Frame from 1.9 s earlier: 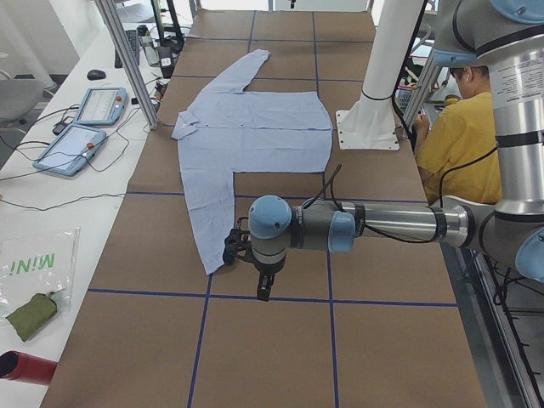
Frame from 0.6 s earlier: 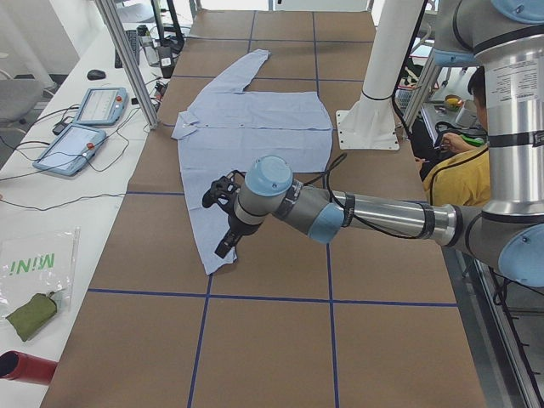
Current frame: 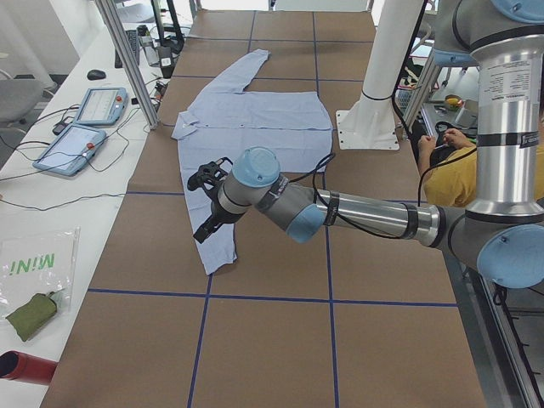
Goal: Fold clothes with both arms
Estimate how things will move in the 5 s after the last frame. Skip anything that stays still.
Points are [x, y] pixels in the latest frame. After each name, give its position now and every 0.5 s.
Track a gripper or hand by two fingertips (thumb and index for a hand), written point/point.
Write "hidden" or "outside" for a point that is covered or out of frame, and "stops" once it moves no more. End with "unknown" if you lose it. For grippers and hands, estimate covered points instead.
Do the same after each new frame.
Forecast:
hand on the left: [432, 139]/[428, 136] [438, 142]/[435, 138] [443, 145]/[441, 139] [443, 146]/[440, 141] [440, 145]/[436, 140] [435, 144]/[430, 140] [430, 143]/[425, 139] stops
hand on the right: [445, 138]/[445, 132] [455, 131]/[453, 126] [463, 125]/[461, 120] outside outside outside [429, 141]/[427, 135] [427, 139]/[423, 134] [424, 138]/[420, 133] stops
robot's right gripper: [273, 7]/outside [267, 25]/[267, 19] [265, 39]/[267, 34] [266, 48]/[268, 44] [267, 52]/[269, 48] [268, 54]/[270, 50] [268, 53]/[269, 53] [262, 49]/[262, 49] [238, 54]/[238, 53] [218, 77]/[218, 77] [218, 108]/[218, 108]

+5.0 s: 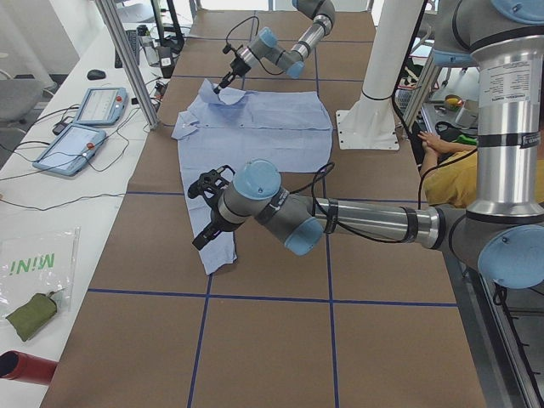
robot's left gripper: [201, 244]/[224, 224] [202, 247]/[225, 226] [202, 248]/[225, 227] [203, 249]/[225, 228] [202, 247]/[225, 227] [201, 251]/[224, 232] [209, 265]/[226, 243] [219, 267]/[230, 244] [225, 265]/[231, 248] [223, 266]/[227, 253] [223, 262]/[225, 254]
robot's right gripper: [217, 107]/[217, 107] [224, 124]/[224, 124] [238, 138]/[238, 138] [242, 142]/[242, 138] [235, 131]/[238, 118] [218, 88]/[223, 77] [230, 44]/[230, 35] [243, 22]/[240, 15] [247, 16]/[245, 11] stops

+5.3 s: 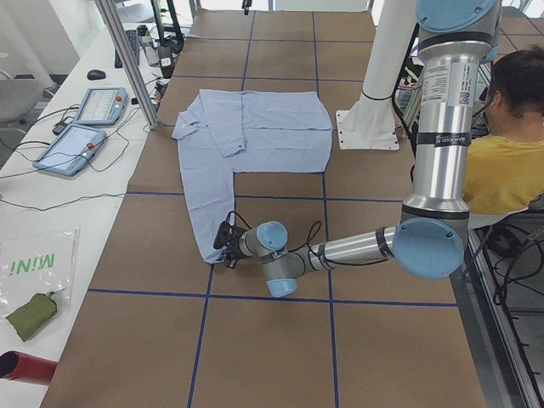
light blue shirt: [241, 150] [244, 145] [247, 140] [250, 135] [252, 133] stops
hand on the left: outside outside outside [442, 136]/[439, 131] [437, 140]/[433, 135] [435, 140]/[430, 135] [433, 140]/[429, 135] [432, 141]/[428, 135] [436, 142]/[433, 137] [440, 143]/[439, 138] [442, 144]/[442, 139]
hand on the right: outside outside outside [441, 132]/[438, 126] [436, 137]/[433, 132] [435, 140]/[433, 135] [436, 142]/[434, 138] [436, 143]/[434, 138] [439, 142]/[438, 137] [442, 142]/[442, 136] [445, 141]/[443, 136]
robot's left gripper: [225, 254]/[225, 254] [225, 219]/[225, 219] [217, 153]/[217, 153] [233, 108]/[233, 108] [242, 95]/[242, 95] [249, 99]/[249, 99] [253, 100]/[255, 95] [255, 106]/[264, 92] [266, 120]/[276, 105] [279, 150]/[287, 133] [298, 168]/[302, 151]
robot's right gripper: [247, 16]/[244, 11] [247, 16]/[244, 11] [247, 16]/[244, 11] [247, 16]/[245, 11] [247, 16]/[245, 11] [247, 17]/[245, 11] [247, 17]/[245, 11] [248, 21]/[248, 16] [267, 44]/[268, 37] [292, 65]/[294, 58] [301, 70]/[302, 62]

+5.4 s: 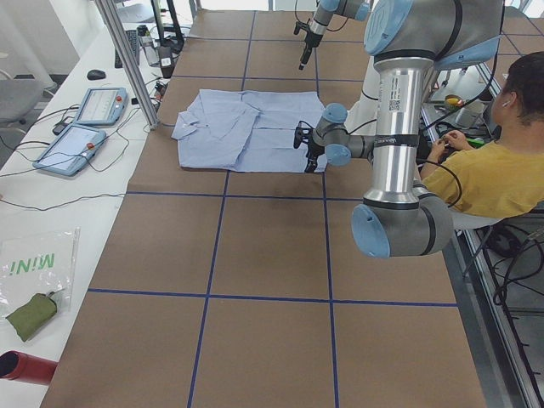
robot's left gripper: [307, 172]/[308, 158] [315, 171]/[315, 164] [316, 173]/[317, 165] [317, 174]/[318, 168] [320, 171]/[320, 171] [322, 166]/[322, 166] [321, 161]/[321, 161] stops
robot's right gripper: [301, 70]/[302, 62] [301, 70]/[302, 62] [301, 70]/[303, 63] [301, 70]/[303, 63] [302, 71]/[303, 63] [304, 72]/[305, 64] [309, 76]/[311, 69] [311, 85]/[313, 81] [312, 89]/[313, 85] [314, 91]/[315, 88] [316, 92]/[316, 89]

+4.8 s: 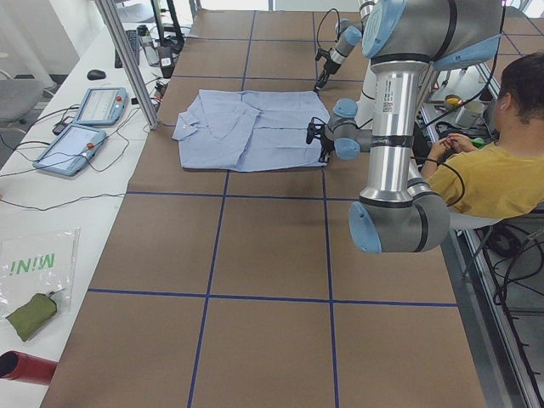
robot's left gripper: [321, 161]/[321, 161] [321, 162]/[321, 162] [321, 162]/[321, 162] [321, 161]/[321, 161] [322, 149]/[322, 149] [338, 117]/[338, 117] [324, 117]/[324, 117] [273, 123]/[273, 123] [241, 130]/[241, 130] [225, 151]/[225, 151] [216, 166]/[216, 166]
robot's right gripper: [316, 92]/[316, 89] [316, 92]/[316, 90] [317, 94]/[317, 92] [317, 93]/[317, 93] [316, 83]/[316, 83] [325, 58]/[325, 58] [313, 53]/[313, 53] [280, 58]/[280, 58] [251, 66]/[251, 66] [232, 84]/[232, 84] [225, 83]/[225, 83]

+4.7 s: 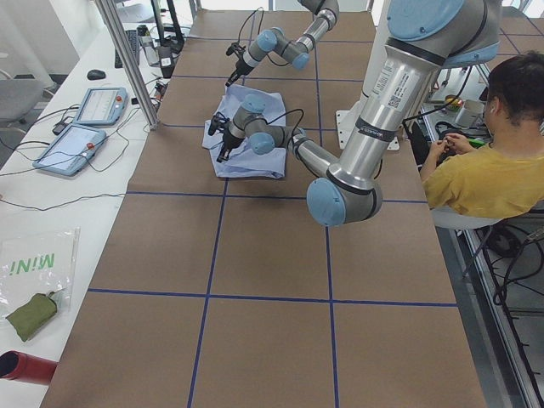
light blue shirt: [246, 135] [245, 135] [244, 136] [243, 136] [242, 137] [241, 137] [241, 137] [241, 137] [240, 139] [239, 142] [238, 145]
robot's left gripper: [220, 160]/[220, 160] [214, 166]/[214, 166] [211, 166]/[211, 166] [208, 167]/[213, 162] [213, 168]/[226, 154] [246, 178]/[256, 161] [266, 182]/[273, 165] [272, 180]/[278, 167] [276, 172]/[276, 172] [276, 176]/[276, 176] [245, 188]/[245, 188]

